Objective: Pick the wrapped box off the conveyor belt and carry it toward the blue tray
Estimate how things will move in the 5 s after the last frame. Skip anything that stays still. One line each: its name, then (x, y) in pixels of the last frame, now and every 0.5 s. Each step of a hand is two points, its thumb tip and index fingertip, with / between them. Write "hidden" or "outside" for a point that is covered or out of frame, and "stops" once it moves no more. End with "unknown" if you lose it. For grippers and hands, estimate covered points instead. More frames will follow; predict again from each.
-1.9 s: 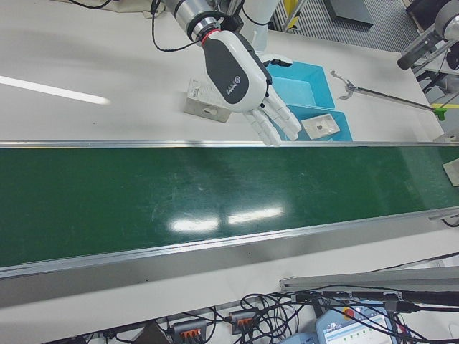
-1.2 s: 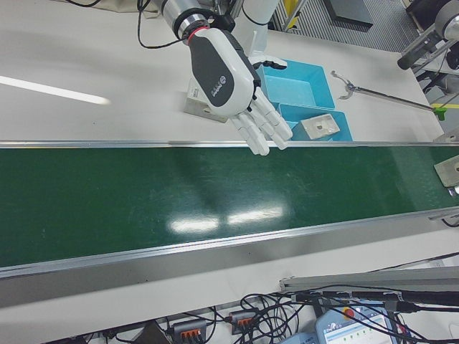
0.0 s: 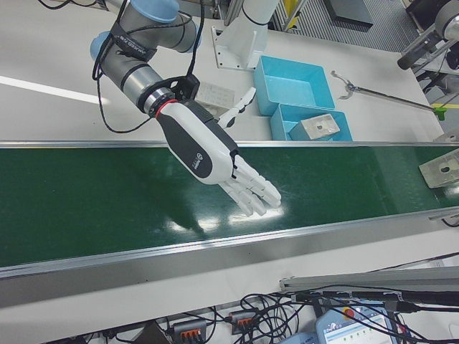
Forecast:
wrapped white box: (454, 168) (448, 167) (442, 167) (436, 167) (431, 168) (425, 168) (419, 168) (414, 168) (408, 168) (401, 168) (395, 168)
white five-fingered robot hand: (255, 89)/(279, 199) (263, 102)/(283, 197) (268, 113)/(286, 195) (266, 113)/(279, 198) (263, 113)/(273, 201) (261, 112)/(267, 203) (260, 105)/(264, 203) (259, 99)/(260, 203) (261, 100)/(262, 202) (263, 101)/(265, 201) (265, 102)/(268, 200)

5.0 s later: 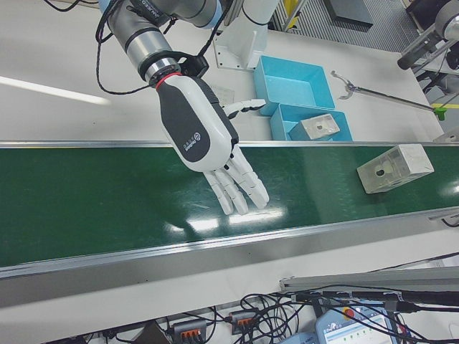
wrapped white box: (395, 168) (387, 169) (378, 169) (367, 170) (357, 170) (348, 170) (339, 171) (330, 171) (321, 171) (311, 172) (301, 172)
white five-fingered robot hand: (265, 102)/(268, 200) (269, 105)/(269, 202) (272, 107)/(270, 204) (270, 114)/(272, 204) (268, 122)/(273, 207) (268, 130)/(273, 215) (269, 135)/(273, 219) (269, 135)/(274, 219) stops

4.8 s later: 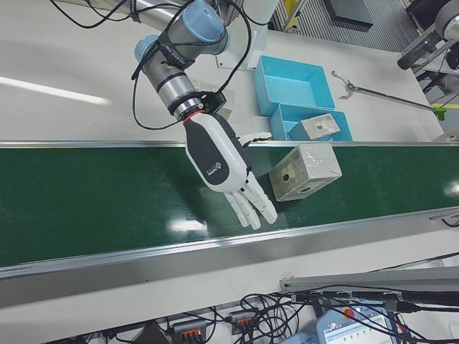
wrapped white box: (305, 172) (295, 172) (286, 172) (277, 172) (271, 169) (265, 167) (285, 147) (310, 125) (326, 111) (341, 97) (353, 84)
white five-fingered robot hand: (272, 135)/(276, 217) (271, 136)/(276, 216) (271, 136)/(276, 215) (270, 136)/(275, 214) (269, 137)/(276, 206) (268, 139)/(277, 199) (290, 116)/(295, 177) (316, 92)/(317, 154) (330, 81)/(332, 138) (344, 70)/(348, 122) (356, 59)/(360, 108)

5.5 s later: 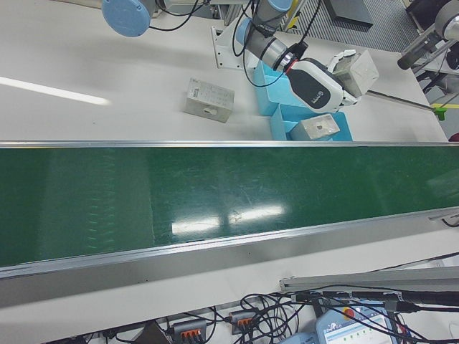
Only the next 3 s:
wrapped white box: (352, 77) (351, 79) (351, 82) (350, 85) (341, 102) (332, 119) (326, 129)
wrapped white box: (315, 130) (315, 130) (315, 130) (315, 130) (310, 131) (305, 131) (302, 132)
metal reacher tool with green handle: (389, 97) (389, 96) (389, 96) (389, 95) (402, 102) (415, 109) (423, 113)
white five-fingered robot hand: (355, 52)/(359, 99) (347, 57)/(362, 100) (340, 62)/(366, 102) (332, 67)/(370, 103) stops
human hand: outside outside outside (438, 117)/(444, 111) (443, 118)/(449, 113) (448, 120)/(453, 115) (450, 121)/(456, 116)

